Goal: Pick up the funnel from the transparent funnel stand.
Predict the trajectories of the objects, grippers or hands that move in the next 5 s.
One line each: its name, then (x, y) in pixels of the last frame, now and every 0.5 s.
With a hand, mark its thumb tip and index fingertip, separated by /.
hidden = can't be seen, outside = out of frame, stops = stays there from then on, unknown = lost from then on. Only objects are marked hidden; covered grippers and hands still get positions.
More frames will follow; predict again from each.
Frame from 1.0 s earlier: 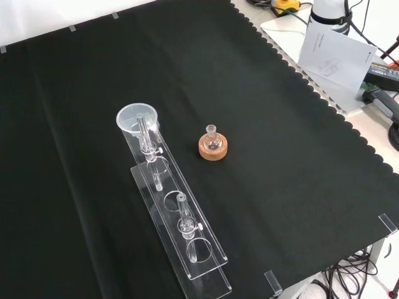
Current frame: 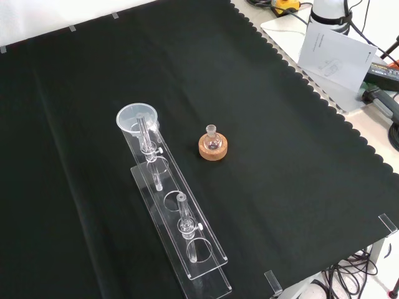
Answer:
five-fingered robot hand: outside outside outside (161, 31)/(111, 22) (166, 53)/(111, 45) (170, 72)/(111, 66) (175, 92)/(112, 88) (178, 108)/(113, 107) (179, 118)/(115, 121) (175, 123)/(113, 126) (169, 127)/(108, 131)

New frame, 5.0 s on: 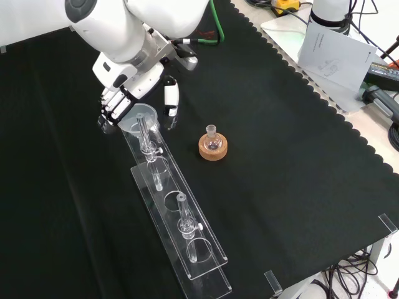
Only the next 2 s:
translucent plastic funnel: (137, 121) (137, 121) (137, 121) (142, 113) (145, 87)
five-fingered robot hand: (169, 127)/(108, 131) (165, 128)/(106, 131) (164, 130)/(110, 134) (166, 123)/(113, 122) (166, 103)/(113, 94)

